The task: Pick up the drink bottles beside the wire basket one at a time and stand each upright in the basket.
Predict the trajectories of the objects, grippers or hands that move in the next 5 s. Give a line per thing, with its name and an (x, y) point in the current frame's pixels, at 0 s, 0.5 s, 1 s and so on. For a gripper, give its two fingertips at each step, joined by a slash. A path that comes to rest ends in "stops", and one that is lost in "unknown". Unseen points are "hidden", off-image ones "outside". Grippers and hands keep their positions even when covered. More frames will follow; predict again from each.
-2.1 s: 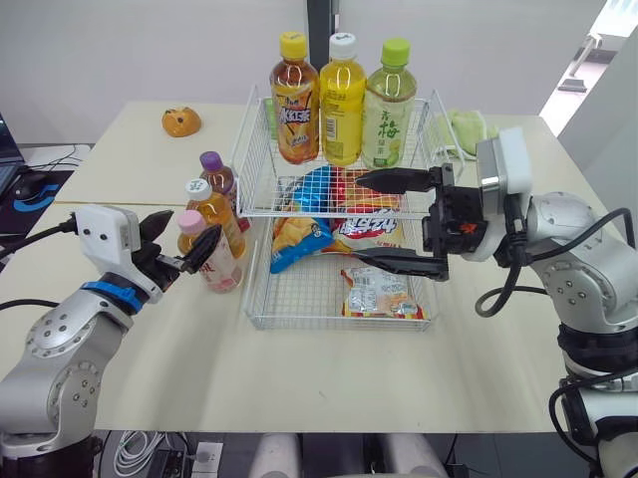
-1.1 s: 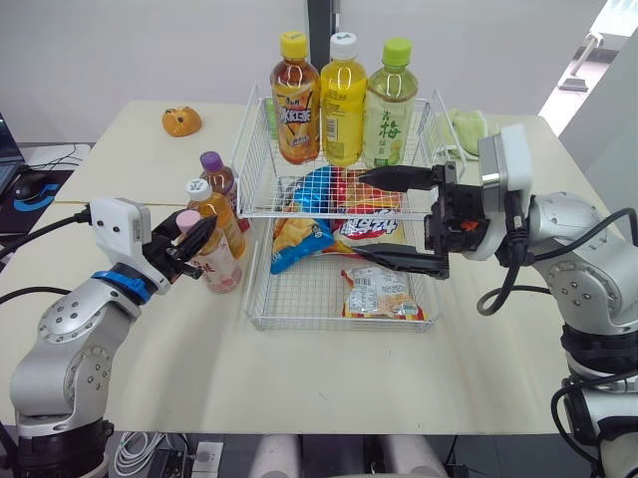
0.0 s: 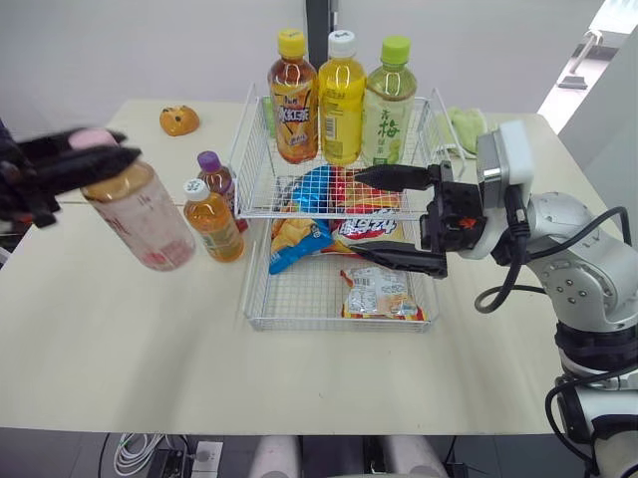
pink-capped peach tea bottle: (138, 206) (210, 173) (282, 140) (346, 117) (377, 131) (391, 137) stops
left gripper: (127, 136)/(142, 151) (211, 101)/(222, 119) (295, 65)/(303, 86) (370, 40)/(375, 64) (405, 61)/(413, 84) (415, 62)/(431, 98) (408, 12)/(430, 49) (266, 10)/(296, 44) (139, 156)/(181, 171) (78, 263)/(128, 264) (108, 243)/(157, 248)
right gripper: (353, 177)/(348, 247) (379, 170)/(364, 237) (406, 164)/(379, 227) (430, 159)/(394, 219) (445, 161)/(405, 217) (447, 164)/(407, 218) (442, 160)/(403, 215) (402, 169)/(376, 232) (359, 172)/(347, 242) (334, 172)/(330, 243) (338, 170)/(331, 239)

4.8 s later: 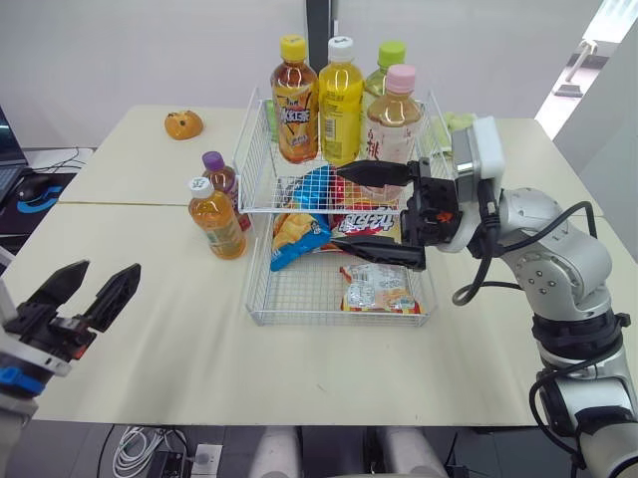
white-capped orange tea bottle: (217, 220) (214, 222) (211, 223) (211, 223) (211, 223) (199, 227) (149, 197) (149, 92) (290, 110) (326, 128) (332, 133)
left gripper: (89, 261)/(140, 264) (129, 222)/(177, 230) (170, 184)/(215, 196) (178, 181)/(216, 191) (185, 181)/(215, 188) (171, 185)/(198, 191) (118, 135)/(145, 146) (119, 2)/(142, 10) (282, 19)/(306, 47) (327, 55)/(348, 83) (335, 59)/(357, 92)
right gripper: (335, 171)/(330, 241) (342, 168)/(333, 237) (349, 165)/(336, 232) (351, 165)/(337, 231) (352, 164)/(338, 230) (352, 163)/(338, 230) (349, 162)/(335, 230) (361, 158)/(343, 226) (398, 159)/(368, 220) (409, 160)/(376, 220) (410, 161)/(376, 220)

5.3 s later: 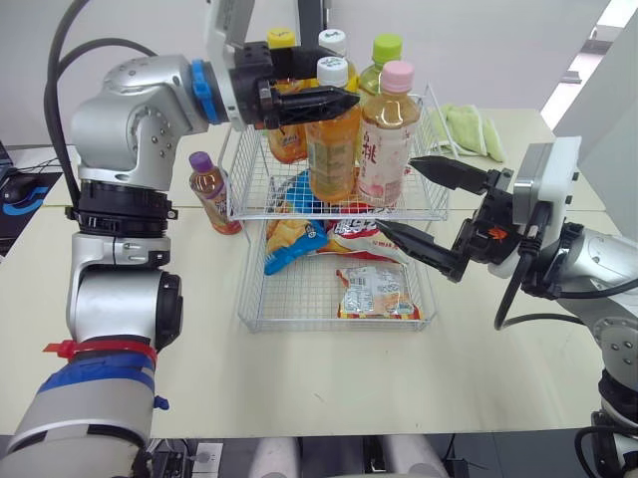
purple-capped iced tea bottle: (213, 195) (213, 195) (218, 195) (225, 193) (225, 193) (225, 193) (224, 193) (224, 193) (223, 194) (207, 168) (172, 104)
left gripper: (340, 55)/(360, 98) (265, 0)/(295, 42) (96, 158)/(144, 171) (98, 256)/(150, 259) (124, 239)/(173, 245) (155, 196)/(202, 206) (182, 160)/(226, 173) (195, 152)/(231, 163) (200, 152)/(229, 158) (184, 120)/(211, 122) (145, 34)/(169, 37)
right gripper: (408, 162)/(375, 222) (394, 162)/(366, 222) (349, 171)/(337, 241) (340, 172)/(331, 240) (350, 169)/(330, 233) (352, 166)/(332, 230) (354, 163)/(333, 227) (355, 161)/(332, 225) (355, 161)/(331, 226) (357, 162)/(333, 226) (361, 162)/(339, 228)

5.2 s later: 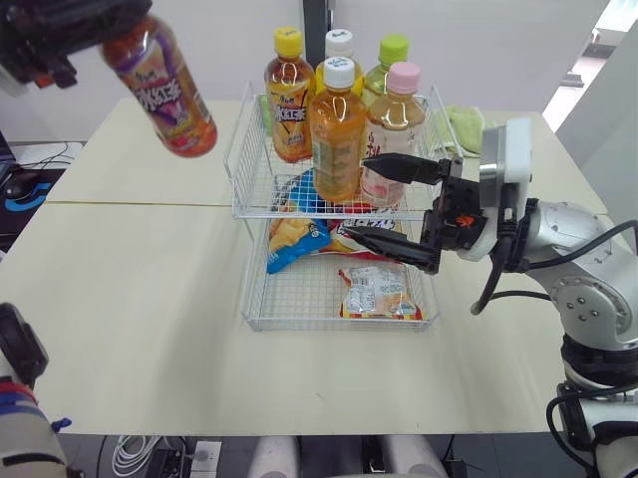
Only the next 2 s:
purple-capped iced tea bottle: (158, 78) (241, 82) (280, 127) (283, 128) (286, 129)
left gripper: (130, 0)/(153, 3) (229, 0)/(249, 0) (275, 53)/(298, 78) (209, 65)/(234, 89) (143, 78)/(170, 100)
right gripper: (362, 162)/(342, 228) (374, 163)/(348, 226) (383, 164)/(354, 225) (415, 151)/(394, 216) (447, 137)/(435, 207)

